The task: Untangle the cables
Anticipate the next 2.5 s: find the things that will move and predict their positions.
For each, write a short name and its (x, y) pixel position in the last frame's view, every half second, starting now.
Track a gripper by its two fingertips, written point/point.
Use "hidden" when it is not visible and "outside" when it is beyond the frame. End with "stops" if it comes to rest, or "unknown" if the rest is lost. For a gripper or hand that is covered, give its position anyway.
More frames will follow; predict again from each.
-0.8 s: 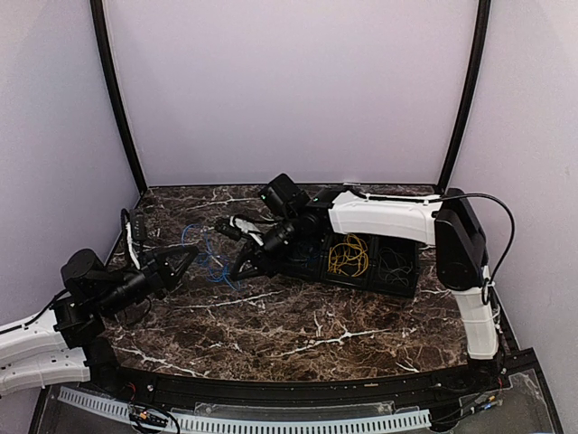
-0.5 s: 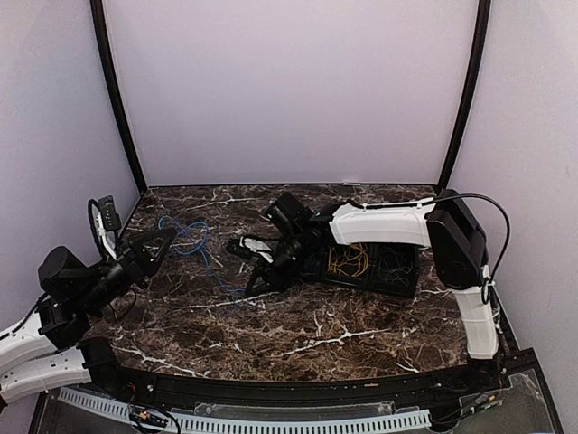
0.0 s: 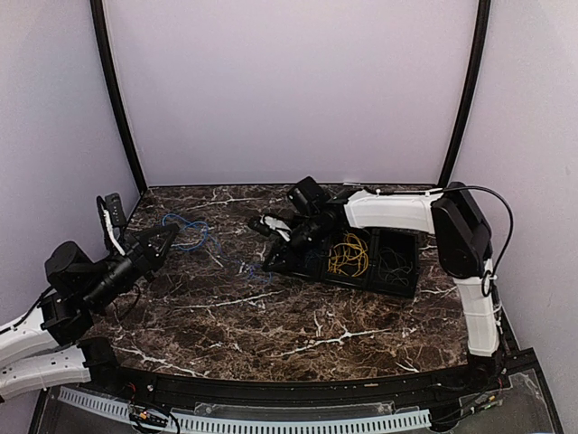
blue cable: (213, 247) (257, 211) (289, 225) (304, 239) (310, 246) (308, 248)
robot's left gripper: (178, 226)/(178, 226) (234, 199)/(235, 199) (284, 211)/(284, 211) (301, 222)/(301, 222) (312, 230)/(312, 230) (296, 224)/(311, 225)
robot's right gripper: (265, 268)/(265, 268) (299, 208)/(299, 208) (309, 226)/(309, 226) (311, 236)/(315, 231) (347, 222)/(353, 212) (414, 190)/(440, 173)

